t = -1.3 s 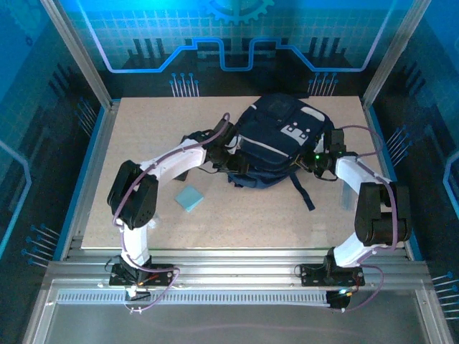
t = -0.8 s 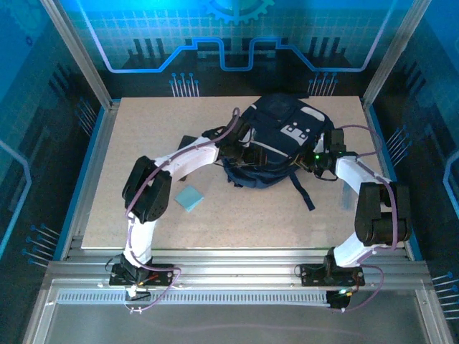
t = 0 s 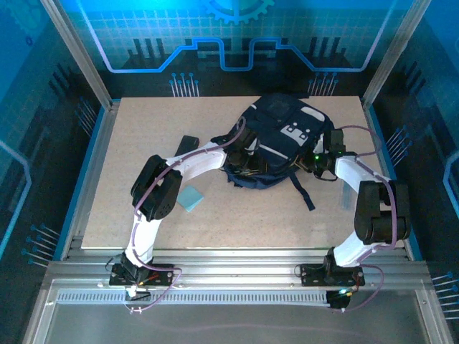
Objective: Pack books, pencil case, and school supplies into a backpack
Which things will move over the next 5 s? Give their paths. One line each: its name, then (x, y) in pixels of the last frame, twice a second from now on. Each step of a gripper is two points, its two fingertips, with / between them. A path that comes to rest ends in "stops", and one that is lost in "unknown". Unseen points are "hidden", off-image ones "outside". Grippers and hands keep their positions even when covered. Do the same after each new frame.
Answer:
left gripper: (265, 167)/(258, 172) (262, 167)/(257, 172) (260, 167)/(256, 172) (257, 167)/(255, 171) (265, 170)/(263, 174) (272, 173)/(268, 176) (270, 175)/(268, 177) (263, 173)/(261, 176) (242, 162)/(241, 164) (235, 147)/(232, 149) (223, 139)/(213, 143)
right gripper: (296, 159)/(296, 163) (296, 153)/(298, 157) (297, 148)/(299, 152) (298, 142)/(301, 146) (291, 152)/(297, 162) (285, 162)/(293, 175) (284, 168)/(289, 176) (286, 170)/(289, 175) (292, 164)/(295, 169) (290, 161)/(295, 167) (282, 158)/(293, 168)

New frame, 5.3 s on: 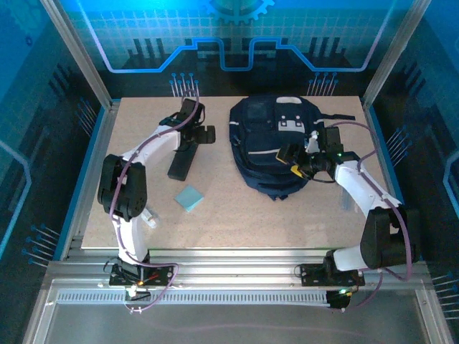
black pencil case: (184, 158) (185, 157) (187, 157) (206, 152) (231, 148) (235, 143) (264, 144) (320, 146) (336, 152) (337, 152) (339, 148)
left gripper: (215, 134)/(202, 140) (208, 140)/(191, 148) (200, 147)/(179, 156) (214, 139)/(196, 154) (235, 134)/(222, 153) (237, 132)/(225, 150) (253, 131)/(238, 145) (279, 154)/(264, 156) (282, 169)/(274, 168) (275, 155)/(272, 157) (268, 131)/(265, 135)
right gripper: (278, 156)/(293, 169) (272, 157)/(290, 170) (266, 158)/(287, 171) (247, 157)/(266, 168) (226, 157)/(240, 165) (234, 159)/(239, 164) (259, 159)/(262, 165) (308, 161)/(311, 167) (321, 168)/(324, 173) (321, 168)/(325, 173) (323, 163)/(327, 168)

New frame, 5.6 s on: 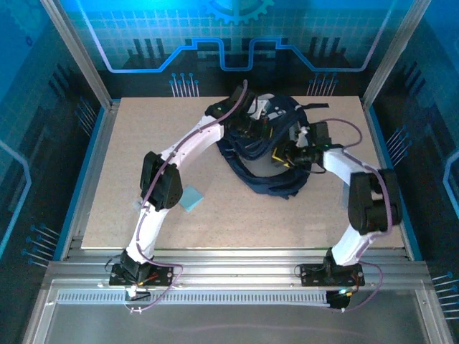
navy blue backpack: (265, 144) (259, 141) (257, 140) (255, 140) (255, 140) (255, 140) (255, 140) (254, 141) (254, 141) (252, 140) (249, 137)
ruler in clear plastic sleeve: (351, 184) (351, 184) (351, 184) (351, 184) (349, 183) (346, 182) (343, 181) (337, 172) (331, 158) (281, 142) (264, 134)
left gripper: (272, 131)/(269, 135) (269, 123)/(266, 128) (266, 120)/(264, 125) (265, 125)/(262, 129) (265, 128)/(262, 132) (265, 128)/(262, 132) (265, 128)/(262, 132) (264, 128)/(261, 132) (263, 128)/(260, 132) (257, 118)/(255, 122) (256, 116)/(254, 121)
right gripper: (273, 153)/(276, 158) (262, 140)/(266, 146) (274, 134)/(285, 145) (315, 153)/(332, 168) (334, 168)/(350, 181) (333, 171)/(343, 181) (331, 174)/(337, 181) (328, 169)/(332, 174) (325, 157)/(328, 161) (280, 142)/(282, 146) (262, 131)/(265, 136)

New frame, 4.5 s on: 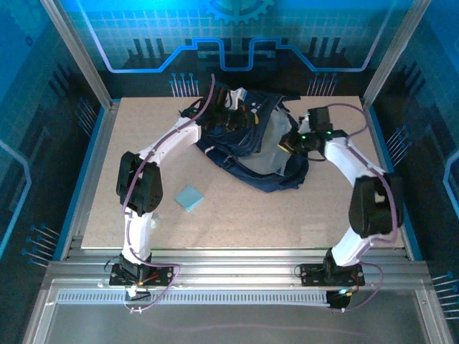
ruler in clear plastic sleeve: (281, 142) (264, 134) hidden hidden hidden hidden hidden hidden hidden hidden hidden
left gripper: (257, 118)/(255, 122) (256, 116)/(254, 121) (255, 115)/(253, 119) (262, 118)/(259, 122) (265, 119)/(262, 124) (262, 116)/(260, 121) (263, 113)/(261, 118) (272, 114)/(270, 121) (254, 126)/(244, 139) (237, 138)/(221, 157) (229, 144)/(211, 166)
right gripper: (280, 142)/(282, 146) (262, 131)/(265, 136) (262, 126)/(266, 139) (283, 128)/(286, 136) (275, 124)/(278, 129) (255, 120)/(258, 125) (258, 124)/(261, 129) (289, 131)/(292, 136) (274, 160)/(281, 167) (248, 176)/(256, 182) (233, 178)/(238, 181)

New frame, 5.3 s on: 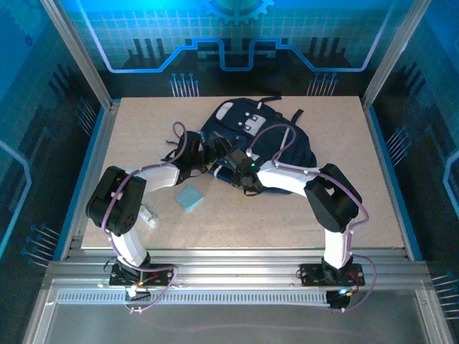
navy blue backpack: (258, 146) (259, 144) (260, 143) (259, 141) (253, 141) (249, 140) (247, 139) stops
left gripper: (229, 144)/(212, 166) (229, 136)/(212, 157) (228, 127)/(212, 148) (225, 124)/(210, 143) (222, 140)/(210, 158) (228, 152)/(219, 166) (227, 153)/(224, 158) (219, 151)/(216, 156) (220, 152)/(215, 161) (222, 152)/(214, 165) (223, 151)/(215, 165)
right gripper: (233, 181)/(237, 182) (240, 179)/(243, 181) (246, 177)/(249, 180) (248, 174)/(251, 178) (236, 168)/(238, 173) (236, 168)/(238, 172) (255, 170)/(257, 174) (285, 169)/(288, 173) (263, 172)/(266, 175) (241, 175)/(243, 178) (232, 176)/(234, 179)

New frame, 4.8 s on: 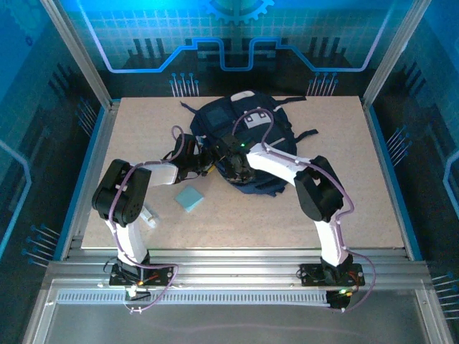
navy blue backpack: (245, 141) (245, 139) (246, 138) (247, 137) (246, 137) (237, 136) (237, 134) (238, 133) (236, 135) stops
left gripper: (223, 153)/(214, 168) (224, 150)/(217, 161) (225, 147)/(220, 155) (223, 142)/(219, 148) (219, 131)/(205, 149) (214, 154)/(200, 176) (211, 162)/(203, 176) (209, 161)/(205, 169) (205, 161)/(201, 168) (202, 164)/(199, 170) (204, 165)/(200, 171)
right gripper: (227, 177)/(230, 180) (238, 174)/(240, 177) (248, 170)/(251, 175) (268, 166)/(270, 170) (260, 164)/(262, 169) (232, 157)/(239, 160) (242, 161)/(247, 164) (262, 159)/(264, 163) (280, 144)/(282, 148) (281, 133)/(288, 136) (273, 129)/(286, 133)

